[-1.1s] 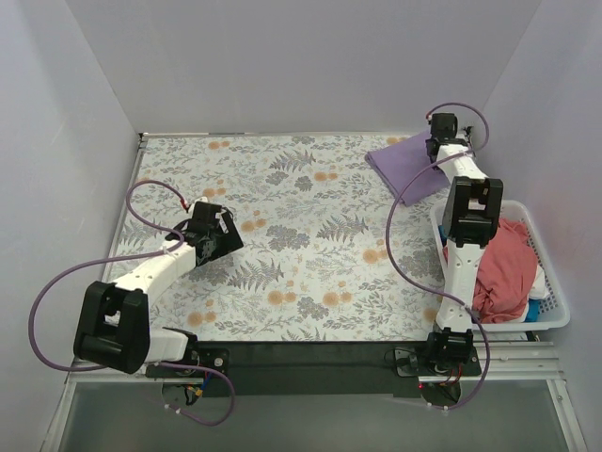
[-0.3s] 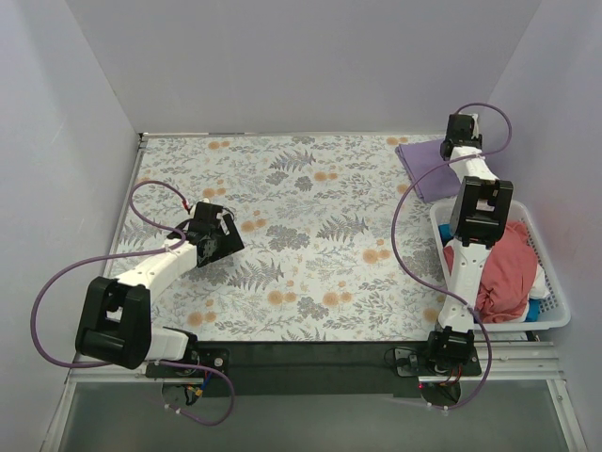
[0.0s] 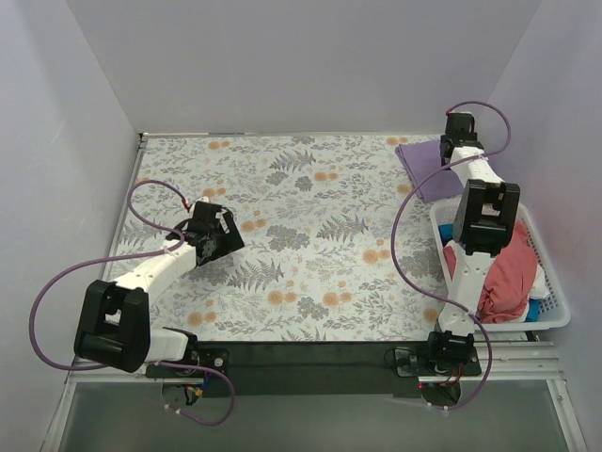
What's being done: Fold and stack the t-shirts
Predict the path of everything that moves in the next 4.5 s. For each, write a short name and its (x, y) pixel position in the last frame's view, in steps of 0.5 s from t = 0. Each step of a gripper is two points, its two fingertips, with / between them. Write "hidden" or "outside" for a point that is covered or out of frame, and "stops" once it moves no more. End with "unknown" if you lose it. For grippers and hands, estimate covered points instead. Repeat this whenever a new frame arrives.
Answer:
folded purple t-shirt: (437, 169) (452, 168) stops
robot's left gripper: (213, 255)/(239, 244) (214, 253)/(239, 242) (211, 250)/(237, 239) (210, 250)/(236, 238) (210, 250)/(236, 238) (208, 249)/(235, 237) (197, 237)/(225, 222) (129, 195)/(164, 169) (123, 221)/(157, 192) (132, 225)/(163, 199)
robot's right gripper: (454, 167)/(470, 166) (394, 169)/(404, 170) (392, 162)/(402, 164) (397, 157)/(408, 162) (404, 155)/(415, 160) (401, 152)/(413, 157) (422, 111)/(442, 114) (452, 170)/(495, 171) (467, 199)/(513, 202) (462, 206)/(508, 207)

